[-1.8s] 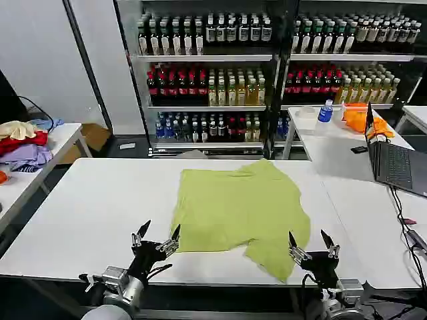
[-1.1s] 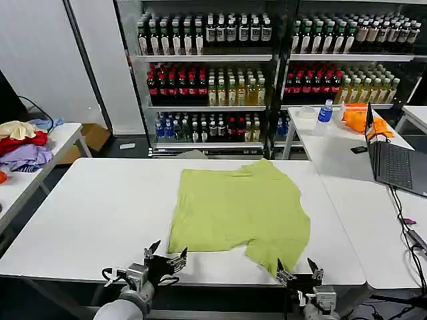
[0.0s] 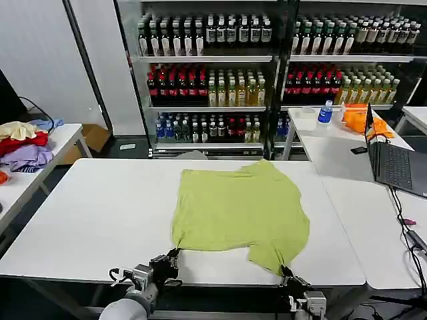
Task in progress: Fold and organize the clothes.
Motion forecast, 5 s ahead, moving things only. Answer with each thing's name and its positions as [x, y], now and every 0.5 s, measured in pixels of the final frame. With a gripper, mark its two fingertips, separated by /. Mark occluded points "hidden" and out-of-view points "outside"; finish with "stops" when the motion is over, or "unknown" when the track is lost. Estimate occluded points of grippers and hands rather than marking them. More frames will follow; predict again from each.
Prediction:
lime green T-shirt: [243, 213] [243, 219] [243, 222] [241, 217] [239, 213] [239, 212] [240, 211] [240, 212] [241, 212] [244, 216] [245, 231]
robot's left gripper: [178, 256]/[179, 256] [174, 259]/[175, 259] [168, 260]/[168, 260] [168, 254]/[168, 254] [171, 239]/[172, 239] [166, 224]/[187, 230] [167, 222]/[187, 228] [178, 231]/[183, 233] [181, 236]/[181, 236] [180, 241]/[181, 241] [166, 255]/[189, 263]
robot's right gripper: [282, 269]/[282, 269] [293, 264]/[293, 264] [304, 250]/[304, 250] [304, 227]/[304, 227] [296, 209]/[296, 209] [275, 207]/[297, 202] [277, 210]/[300, 204] [290, 229]/[313, 226] [300, 240]/[300, 240] [305, 247]/[305, 247] [300, 257]/[325, 253]

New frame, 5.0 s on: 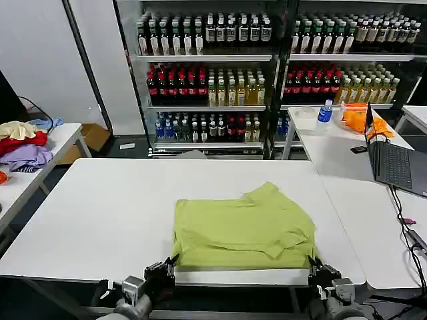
robot's left gripper: [166, 255]/[189, 263] [153, 246]/[176, 254] [147, 214]/[168, 218] [156, 199]/[176, 202] [176, 202]/[180, 203] [180, 206]/[180, 206] [179, 205]/[180, 205] [178, 200]/[178, 200] [170, 198]/[189, 201] [182, 206]/[183, 206] [182, 208]/[182, 208]
robot's right gripper: [300, 257]/[325, 253] [301, 230]/[326, 226] [279, 197]/[301, 194] [267, 181]/[287, 180] [262, 185]/[280, 184] [267, 189]/[267, 189] [268, 188]/[268, 188] [272, 179]/[272, 179] [271, 177]/[271, 177] stops

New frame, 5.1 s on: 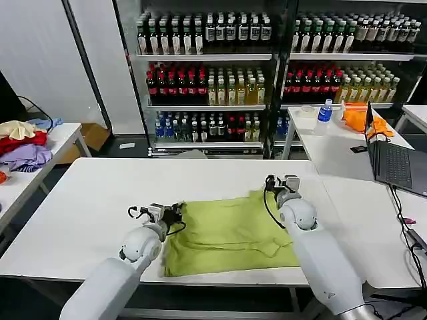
lime green T-shirt: [239, 234] [239, 233] [240, 238] [240, 248] [240, 252] [240, 252] [240, 252] [240, 251] [238, 251] [196, 248] [176, 240]
robot's left gripper: [181, 208]/[182, 208] [180, 202]/[181, 202] [180, 214]/[180, 214] [176, 235]/[178, 236] [168, 237]/[189, 244] [157, 233]/[180, 236] [168, 246]/[169, 245] [175, 253]/[175, 253] [170, 250]/[170, 250] [120, 238]/[120, 237] [113, 205]/[114, 205]
robot's right gripper: [270, 175]/[270, 175] [274, 174]/[274, 174] [282, 183]/[282, 183] [293, 209]/[293, 209] [285, 221]/[308, 220] [294, 221]/[318, 220] [297, 225]/[323, 224] [302, 226]/[328, 225] [302, 224]/[328, 222] [301, 219]/[328, 218] [300, 217]/[326, 216]

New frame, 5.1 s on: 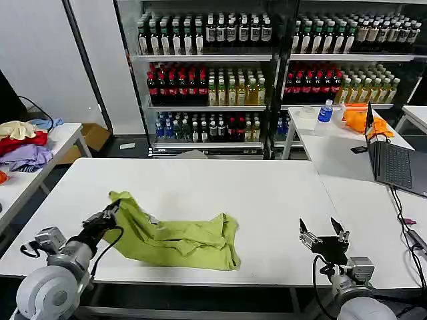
lime green T-shirt: [172, 238] [189, 240] [199, 242] [198, 242] [199, 242] [199, 242] [199, 242] [202, 243] [201, 242] [150, 227] [77, 198]
robot's left gripper: [122, 202]/[123, 202] [169, 203]/[170, 203] [197, 215]/[217, 213] [219, 214]/[239, 216] [166, 220]/[187, 220] [151, 240]/[170, 237] [164, 242]/[181, 235] [178, 238]/[178, 237] [175, 230]/[176, 230] [127, 213]/[127, 212] [75, 184]/[76, 183]
robot's right gripper: [299, 218]/[326, 217] [298, 217]/[325, 216] [299, 215]/[325, 214] [301, 209]/[326, 208] [298, 210]/[323, 209] [301, 212]/[326, 211] [305, 217]/[331, 216] [308, 219]/[336, 218] [311, 220]/[339, 219] [314, 214]/[341, 213] [311, 210]/[340, 210]

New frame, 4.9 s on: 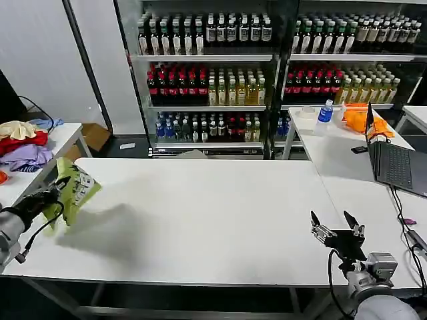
lime green T-shirt: [70, 192] [105, 221] [149, 213] [183, 209] [186, 211] [188, 212] [190, 213] [198, 209] [215, 200] [223, 196] [223, 195]
robot's left gripper: [69, 181]/[69, 180] [130, 209]/[131, 209] [179, 207]/[180, 207] [206, 195]/[226, 203] [188, 197]/[209, 199] [142, 209]/[165, 207] [129, 215]/[152, 211] [131, 219]/[153, 216] [135, 220]/[158, 217] [137, 220]/[160, 217] [142, 221]/[165, 220]
robot's right gripper: [311, 210]/[339, 209] [316, 213]/[345, 213] [317, 216]/[346, 216] [313, 216]/[342, 216] [288, 207]/[313, 207] [232, 195]/[252, 195] [215, 191]/[215, 191] [226, 189]/[226, 189] [244, 181]/[244, 181] [239, 169]/[257, 165] [256, 175]/[277, 171]

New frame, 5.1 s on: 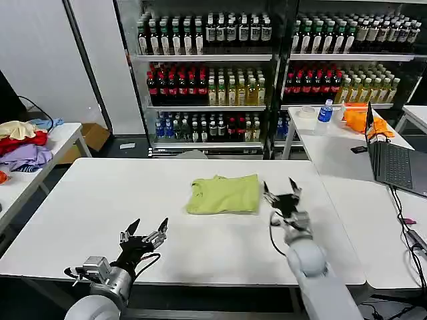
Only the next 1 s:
robot's left gripper: [143, 221]/[167, 220] [150, 221]/[174, 223] [150, 222]/[175, 225]
robot's right gripper: [264, 180]/[286, 176] [285, 210]/[311, 207] [293, 221]/[321, 218]

